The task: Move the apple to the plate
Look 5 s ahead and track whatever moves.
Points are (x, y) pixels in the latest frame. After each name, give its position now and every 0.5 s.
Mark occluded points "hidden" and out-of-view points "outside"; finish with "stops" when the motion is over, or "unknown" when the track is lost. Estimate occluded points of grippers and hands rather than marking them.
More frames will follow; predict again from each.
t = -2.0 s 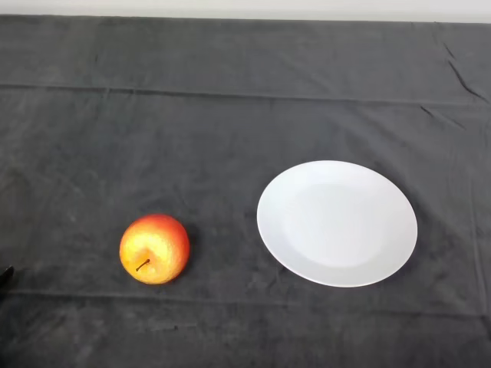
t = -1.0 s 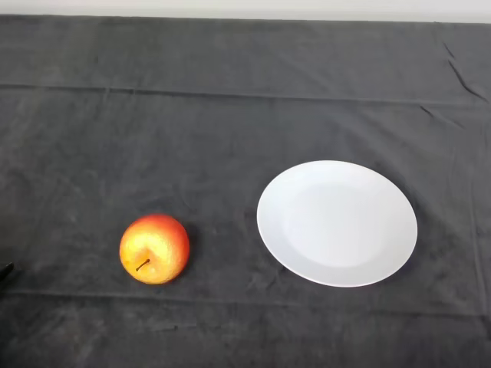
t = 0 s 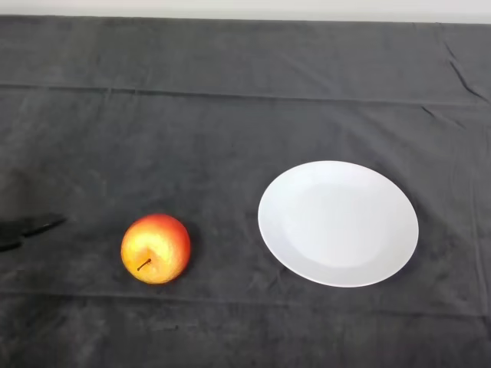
red and yellow apple: (154, 249) (154, 249) (154, 249) (155, 248) (156, 239) (169, 228) (190, 187) (225, 185) (278, 172) (318, 199) (336, 215)
robot's left hand: outside (53, 186) (116, 210) (152, 222) (184, 225) (198, 218) (219, 179) (255, 179) (311, 170) (351, 200) (369, 220)

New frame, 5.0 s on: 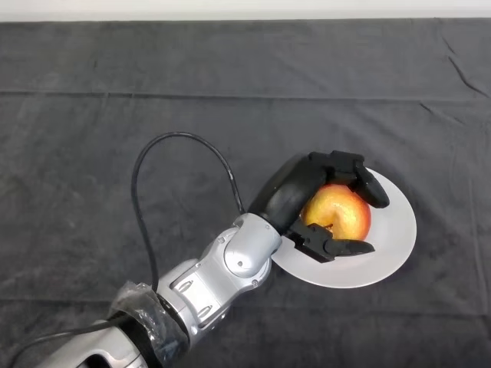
red and yellow apple: (336, 215) (344, 241) (346, 238) (341, 211) (348, 221) (335, 216) stops
robot's left hand: (369, 220) (376, 245) (363, 226) (302, 161) (220, 92) (112, 76) (1, 57) outside outside outside outside

